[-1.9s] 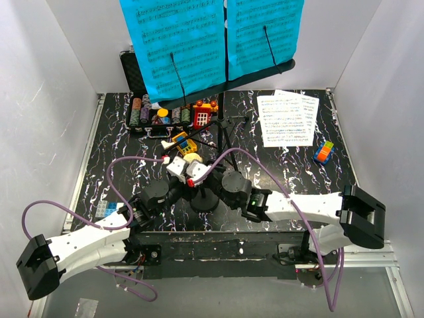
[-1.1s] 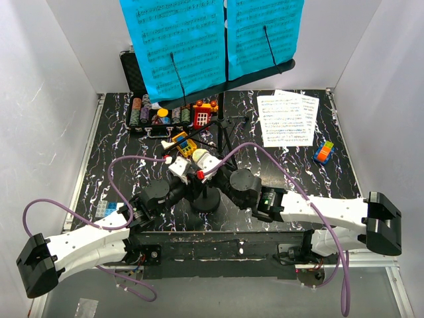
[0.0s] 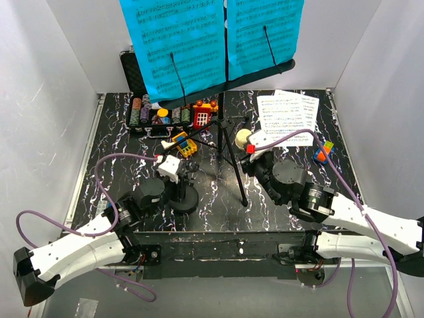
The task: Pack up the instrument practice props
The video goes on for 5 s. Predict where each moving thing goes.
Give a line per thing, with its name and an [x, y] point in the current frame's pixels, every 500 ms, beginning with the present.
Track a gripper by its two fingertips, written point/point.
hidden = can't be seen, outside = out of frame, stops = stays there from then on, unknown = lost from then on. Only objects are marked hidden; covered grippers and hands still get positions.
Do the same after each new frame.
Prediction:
cream toy microphone: [244, 155] [247, 165] [249, 171] [251, 176] [251, 178] [250, 179] stops
black round-base microphone stand: [184, 190] [160, 172] [136, 164] [123, 158] [122, 154] [121, 154] [121, 154] [121, 154] [121, 155] [119, 156] [115, 159]
robot's left gripper: [182, 176]/[188, 179] [157, 159]/[164, 160] [122, 145]/[129, 143] [107, 138]/[113, 135] [110, 142]/[116, 140] [106, 147]/[121, 141] [114, 156]/[130, 149] [113, 159]/[129, 152] [115, 158]/[127, 154] [118, 156]/[122, 154] [108, 161]/[112, 159]
robot's right gripper: [238, 147]/[247, 141] [242, 161]/[251, 155] [243, 166]/[252, 160] [243, 174]/[251, 168] [243, 176]/[251, 170] stops

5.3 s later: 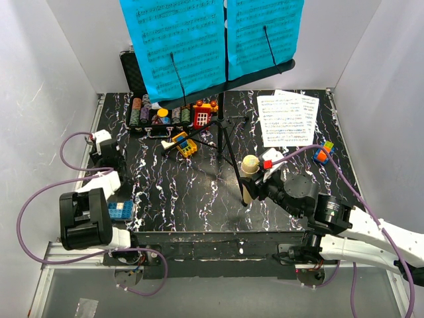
cream toy microphone: [248, 180] [236, 186] [223, 192] [221, 182] [214, 183] [206, 180] [204, 179] [186, 175] [159, 181] [143, 187] [132, 193]
robot's left gripper: [101, 166]/[114, 161] [102, 167]/[120, 155] [132, 177]/[153, 166] [168, 176]/[180, 170] [201, 186]/[206, 187] [207, 191]/[212, 196] [210, 193]/[212, 195] [187, 183]/[192, 182] [154, 185]/[161, 181] [153, 193]/[157, 186] [141, 198]/[142, 190]
robot's right gripper: [241, 177]/[248, 171] [237, 180]/[245, 173] [219, 190]/[225, 183] [216, 173]/[221, 171] [207, 175]/[212, 174] [198, 174]/[203, 173] [199, 174]/[203, 173] [219, 177]/[231, 173] [227, 189]/[239, 184] [230, 191]/[242, 186] [229, 193]/[242, 188]

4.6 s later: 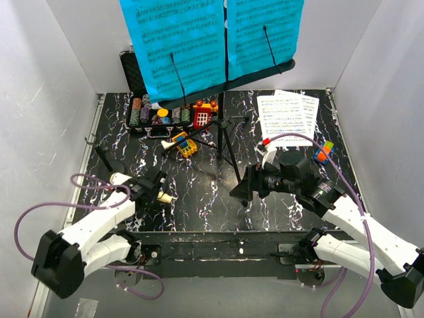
cream toy microphone: [140, 188] [129, 194] [128, 184] [127, 181] [127, 182] stops
robot's left gripper: [149, 196]/[152, 188] [138, 199]/[139, 191] [138, 190]/[138, 182] [139, 190]/[139, 176] [139, 200]/[142, 177] [158, 186]/[173, 166] [196, 157]/[217, 160] [182, 149]/[203, 156] [180, 155]/[201, 161] [124, 126]/[149, 137] [140, 94]/[172, 103]
robot's right gripper: [230, 192]/[243, 187] [230, 193]/[242, 187] [231, 194]/[244, 189] [232, 194]/[245, 189] [232, 194]/[246, 189] [236, 187]/[251, 183] [243, 169]/[262, 167] [236, 164]/[252, 163] [233, 163]/[249, 162] [228, 165]/[242, 160] [219, 162]/[232, 150]

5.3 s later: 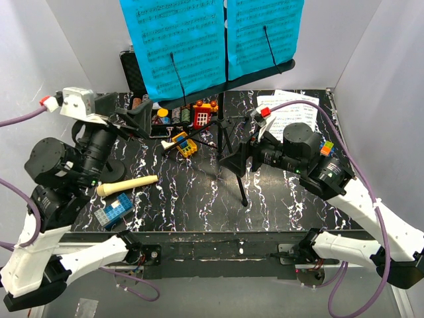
robot's left gripper: [119, 92]/[154, 99] [85, 99]/[124, 92] [78, 91]/[110, 77] [93, 99]/[116, 81] [131, 106]/[137, 98] [141, 82]/[139, 88] [150, 85]/[146, 97] [156, 97]/[156, 113] [153, 85]/[154, 103] [134, 61]/[139, 80] [140, 67]/[144, 82]
robot's right gripper: [220, 161]/[233, 149] [222, 161]/[235, 148] [231, 168]/[245, 155] [235, 171]/[249, 158] [240, 173]/[254, 157] [238, 175]/[252, 159] [234, 171]/[249, 156] [232, 169]/[246, 155] stops

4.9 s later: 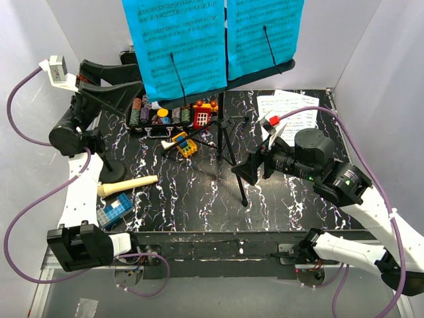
blue sheet music page: [180, 44] [180, 44] [180, 45] [180, 45] [180, 46] [181, 47] [182, 48] [184, 48] stops
robot's left gripper: [137, 65]/[141, 81] [153, 77]/[156, 86] [155, 80]/[156, 81] [155, 81]/[156, 82] [155, 82]/[156, 83] [158, 84]/[159, 85] [159, 85]/[160, 86] [159, 85]/[160, 87] [161, 88]/[161, 90] [162, 91]/[162, 93] [161, 86]/[165, 104]
robot's right gripper: [232, 168]/[246, 153] [228, 168]/[243, 153] [228, 166]/[242, 152] [227, 146]/[243, 130] [197, 90]/[216, 73] [175, 85]/[193, 71] [175, 79]/[186, 70] [177, 77]/[178, 76] [183, 76]/[183, 76] [191, 77]/[191, 77] [192, 77]/[192, 77]

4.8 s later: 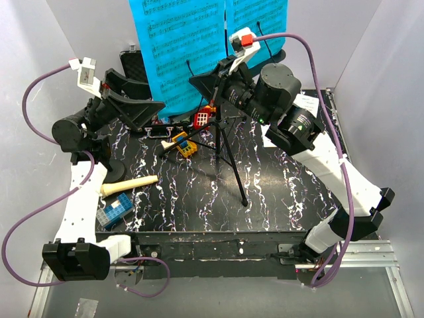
blue sheet music page: [185, 51] [186, 51] [187, 51] [188, 50] [188, 50] [179, 50] [163, 51] [142, 57] [146, 86] [161, 121] [196, 154]
robot's left gripper: [161, 86]/[164, 102] [161, 90]/[167, 103] [155, 88]/[164, 91] [152, 90]/[164, 94] [144, 83]/[159, 87] [150, 85]/[152, 86] [145, 85]/[147, 85] [122, 86]/[123, 86] [113, 98]/[115, 98] [124, 129]/[126, 128] [159, 172]/[160, 171]
robot's right gripper: [192, 77]/[192, 77] [192, 77]/[192, 77] [193, 77]/[193, 77] [193, 77]/[193, 77] [193, 77]/[193, 77] [193, 77]/[193, 77] [192, 78]/[192, 78] [193, 81]/[193, 81] [189, 100]/[204, 88] [208, 123]/[224, 110] [229, 170]/[244, 160]

